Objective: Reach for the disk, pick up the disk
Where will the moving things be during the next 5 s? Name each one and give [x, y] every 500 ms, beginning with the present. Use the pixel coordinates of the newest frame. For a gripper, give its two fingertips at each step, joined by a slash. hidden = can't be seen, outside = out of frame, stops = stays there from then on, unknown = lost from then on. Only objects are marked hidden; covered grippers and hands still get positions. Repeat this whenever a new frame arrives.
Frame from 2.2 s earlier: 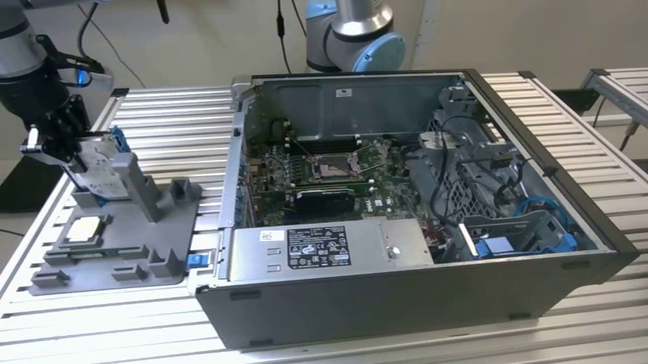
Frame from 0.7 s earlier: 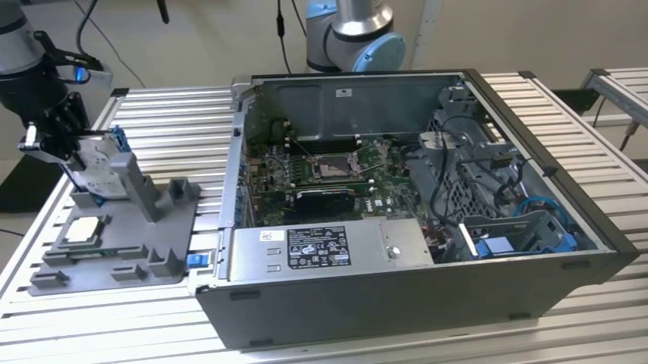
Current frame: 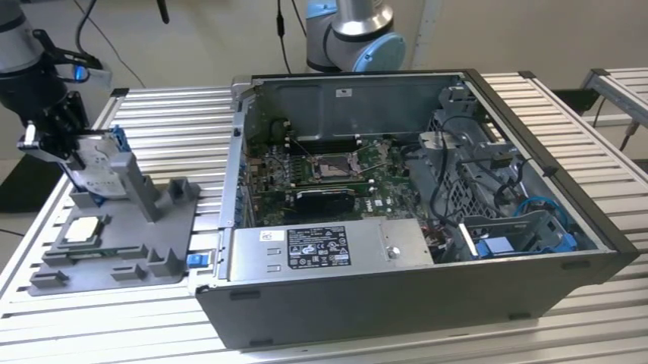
hard disk in blue caddy: [102, 165] [102, 164] [100, 163] [99, 161] [98, 159] [96, 157] [95, 155] [92, 152] [87, 144] [82, 135] [77, 127]
gripper: [86, 169]/[86, 169] [86, 168]/[86, 168] [85, 166]/[85, 166] [83, 164]/[83, 164] [81, 162]/[81, 162] [79, 159]/[79, 159] [78, 157]/[78, 157] [74, 153]/[74, 153] [69, 146]/[69, 146] [64, 138]/[64, 138] [59, 130]/[59, 130]

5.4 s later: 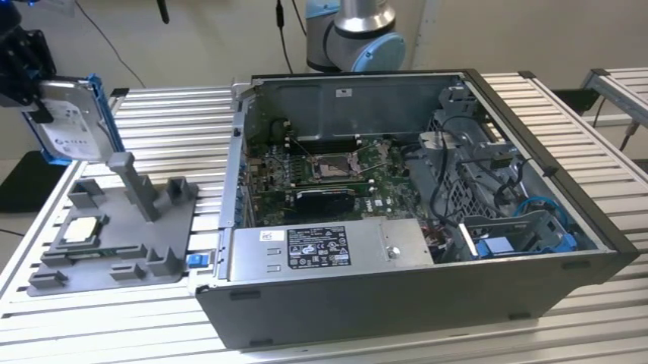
hard disk in blue caddy: [73, 120] [66, 109] [65, 101] [67, 96] [71, 94] [68, 84] [63, 72] [58, 60] [50, 44] [45, 33] [43, 28]
gripper: [54, 122]/[54, 122] [45, 110]/[45, 110] [41, 102]/[41, 102] [45, 100]/[45, 100] [50, 98]/[50, 98] [46, 89]/[46, 89] [36, 73]/[36, 73] [24, 56]/[24, 56] [12, 38]/[12, 38] [5, 27]/[5, 27] [1, 22]/[1, 22]

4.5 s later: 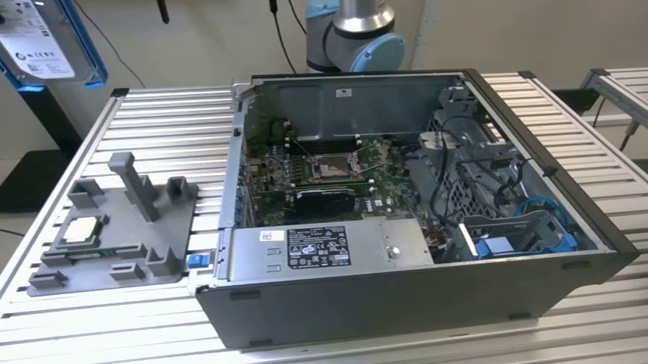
hard disk in blue caddy: [45, 33] [43, 28] [43, 28] [43, 28] [45, 28] [50, 28] [58, 28] [69, 27] [82, 26] [95, 26] [107, 25]
gripper: [5, 27]/[5, 27] [1, 22]/[1, 22] [1, 22]/[1, 22] [2, 22]/[2, 22] [4, 22]/[4, 22] [11, 22]/[11, 22] [21, 22]/[21, 22] [33, 22]/[33, 22] [47, 21]/[47, 21] [61, 21]/[61, 21] [75, 21]/[75, 21]

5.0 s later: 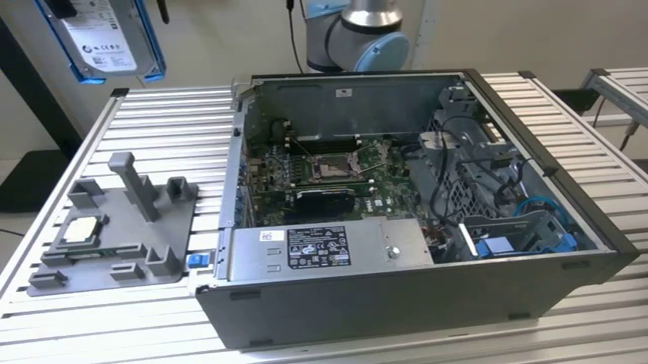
hard disk in blue caddy: [107, 25] [117, 25] [135, 24] [149, 23] [165, 22] [178, 22] [194, 21] [209, 20] [221, 19] [230, 19] [235, 18]
gripper: [75, 21]/[75, 21] [90, 20]/[90, 20] [105, 20]/[105, 20] [121, 19]/[121, 19] [138, 19]/[138, 19] [155, 18]/[155, 18] [172, 18]/[172, 18] [187, 17]/[187, 17] [199, 17]/[199, 17] [210, 17]/[210, 17] [217, 16]/[217, 16]

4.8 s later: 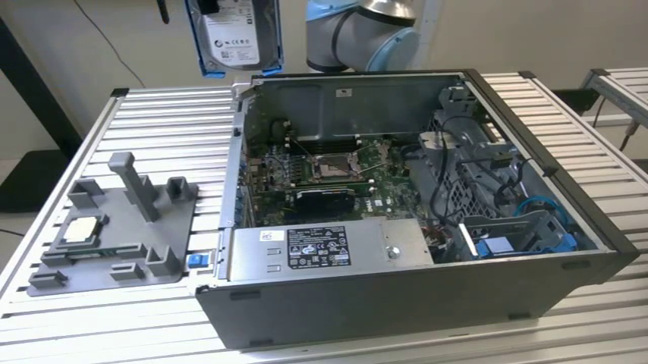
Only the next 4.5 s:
hard disk in blue caddy: [235, 18] [236, 18] [237, 18] [243, 17] [257, 16] [272, 16] [288, 15] [303, 14] [318, 14] [331, 13]
gripper: [215, 16]/[215, 16] [217, 16]/[217, 16] [218, 16]/[218, 16] [223, 16]/[223, 16] [238, 16]/[238, 16] [254, 15]/[254, 15] [269, 15]/[269, 15] [284, 14]/[284, 14] [298, 14]/[298, 14] [312, 13]/[312, 13]

